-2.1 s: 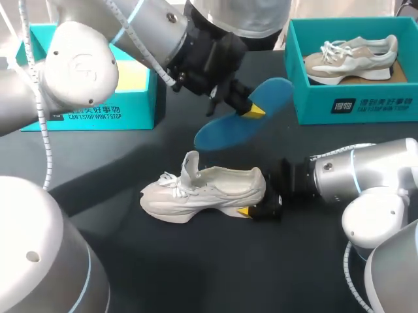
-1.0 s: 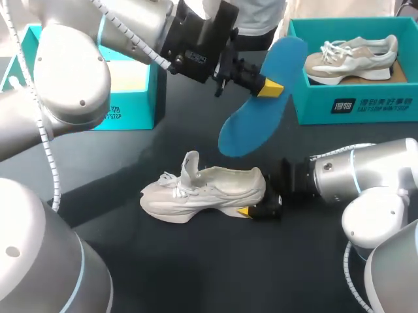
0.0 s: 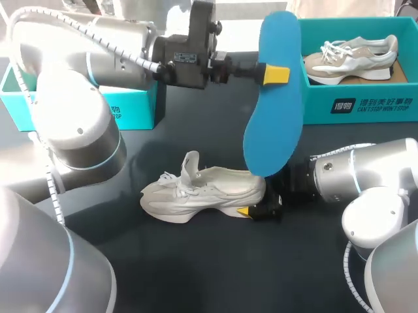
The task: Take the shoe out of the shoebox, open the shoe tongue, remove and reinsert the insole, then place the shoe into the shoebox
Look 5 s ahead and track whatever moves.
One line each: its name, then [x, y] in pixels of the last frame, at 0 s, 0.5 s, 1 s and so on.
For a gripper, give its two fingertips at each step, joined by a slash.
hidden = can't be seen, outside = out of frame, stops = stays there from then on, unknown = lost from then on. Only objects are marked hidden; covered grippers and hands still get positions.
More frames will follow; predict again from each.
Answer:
blue and black insole: [275, 98] [279, 83] [275, 82] stops
robot's left gripper: [287, 78]/[287, 78] [290, 51]/[290, 50] [286, 46]/[286, 45] [282, 41]/[282, 39] stops
robot's right gripper: [238, 212]/[241, 186] [238, 212]/[241, 186] [238, 212]/[241, 186] [238, 212]/[241, 186] [238, 212]/[241, 186] [238, 214]/[242, 185] [245, 204]/[249, 175] [253, 197]/[259, 169] [251, 190]/[255, 160] [266, 190]/[269, 160] [266, 191]/[267, 161]

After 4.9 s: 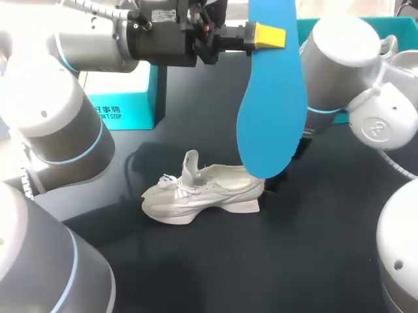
beige sneaker: [203, 192] [203, 192] [203, 192] [203, 192] [203, 192] [204, 191] [210, 186] [216, 173] [217, 175] [229, 177] [223, 190]
robot's right gripper: [266, 192]/[268, 161] [257, 186]/[260, 157] [244, 178]/[247, 149] [232, 183]/[234, 161] [225, 186]/[226, 172] [220, 185]/[220, 179] [231, 179]/[231, 179] [237, 173]/[238, 172] [234, 181]/[235, 181] [241, 187]/[242, 187] [237, 200]/[238, 200]

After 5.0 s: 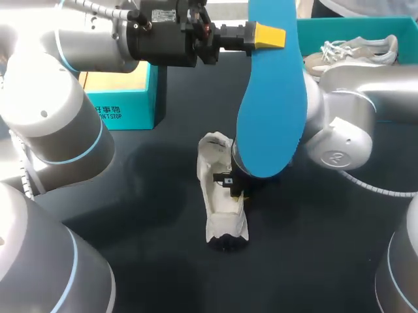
blue and black insole: [272, 80] [272, 80] [272, 80] [272, 80] [272, 80] [272, 80] [272, 80] [272, 80] [272, 80] [272, 81] [264, 82]
beige sneaker: [223, 190] [223, 200] stops
robot's left gripper: [284, 43]/[284, 42] [284, 43]/[284, 42] [284, 43]/[284, 42] [284, 43]/[284, 42] [284, 43]/[284, 42] [284, 43]/[284, 42] [284, 43]/[284, 42] [284, 43]/[284, 42] [284, 43]/[284, 42] [284, 43]/[284, 42] [278, 65]/[278, 65]
robot's right gripper: [237, 200]/[238, 200] [237, 211]/[238, 211] [226, 209]/[243, 210] [227, 197]/[260, 202] [226, 182]/[258, 193] [243, 155]/[268, 176] [274, 134]/[285, 160] [292, 114]/[294, 142] [320, 70]/[313, 104] [317, 66]/[311, 100] [317, 66]/[312, 100]

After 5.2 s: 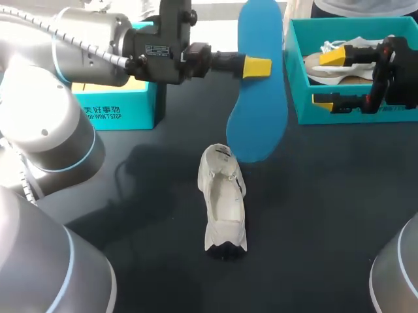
blue and black insole: [259, 83] [255, 91] [253, 98] [251, 96] [249, 89] [258, 87] [276, 89] [299, 96] [303, 100] [302, 99] [301, 105]
robot's left gripper: [270, 69]/[270, 69] [267, 70]/[267, 73] [260, 104]/[260, 106] [261, 102]/[260, 105] [261, 101]/[260, 103] [263, 111]/[262, 113] [283, 107]/[282, 109] [311, 108]/[310, 110] [314, 113]/[313, 114] [311, 116]/[310, 118] [290, 104]/[279, 127]
robot's right gripper: [317, 66]/[312, 100] [317, 66]/[312, 100] [317, 66]/[312, 100] [317, 66]/[312, 100] [317, 66]/[311, 100] [317, 66]/[311, 99] [303, 67]/[299, 101] [295, 66]/[293, 93] [295, 75]/[294, 90] [296, 85]/[296, 87] [295, 91]/[295, 93]

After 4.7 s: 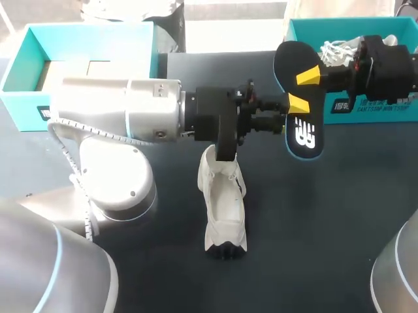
blue and black insole: [301, 98] [300, 106] [299, 109] [297, 113] [296, 118] [296, 119] [297, 116] [298, 115] [299, 112] [297, 110] [297, 104]
robot's left gripper: [308, 112]/[304, 122] [282, 95]/[265, 125] [291, 88]/[261, 115] [296, 82]/[260, 109] [307, 71]/[262, 93] [304, 73]/[254, 83] [313, 72]/[263, 74] [305, 72]/[255, 77] [281, 73]/[235, 90] [274, 67]/[236, 94] [267, 55]/[239, 90]
robot's right gripper: [296, 85]/[296, 87] [294, 93]/[294, 95] [292, 96]/[293, 98] [291, 99]/[291, 100] [288, 105]/[288, 106] [290, 106]/[290, 107] [290, 104]/[290, 105] [291, 100]/[291, 101] [292, 98]/[292, 100] [291, 97]/[291, 98] [291, 90]/[290, 91]

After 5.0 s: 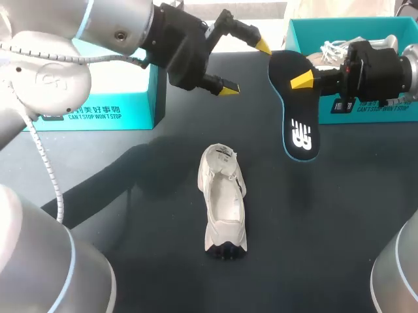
blue and black insole: [297, 104] [298, 102] [298, 102] [298, 102] [298, 102] [297, 101] [289, 105] [278, 105] [274, 101] stops
robot's left gripper: [267, 55]/[239, 90] [261, 56]/[242, 93] [258, 55]/[245, 93] [258, 56]/[245, 94] [258, 56]/[245, 93] [258, 57]/[245, 94] [249, 58]/[243, 94] [267, 56]/[260, 90] [269, 70]/[266, 87] [270, 72]/[268, 84] [274, 74]/[272, 80]
robot's right gripper: [291, 90]/[290, 91] [291, 88]/[291, 90] [291, 88]/[291, 89] [291, 88]/[291, 89] [291, 88]/[291, 89] [291, 88]/[291, 89] [283, 90]/[283, 91] [272, 91]/[272, 93] [268, 85]/[268, 86] stops

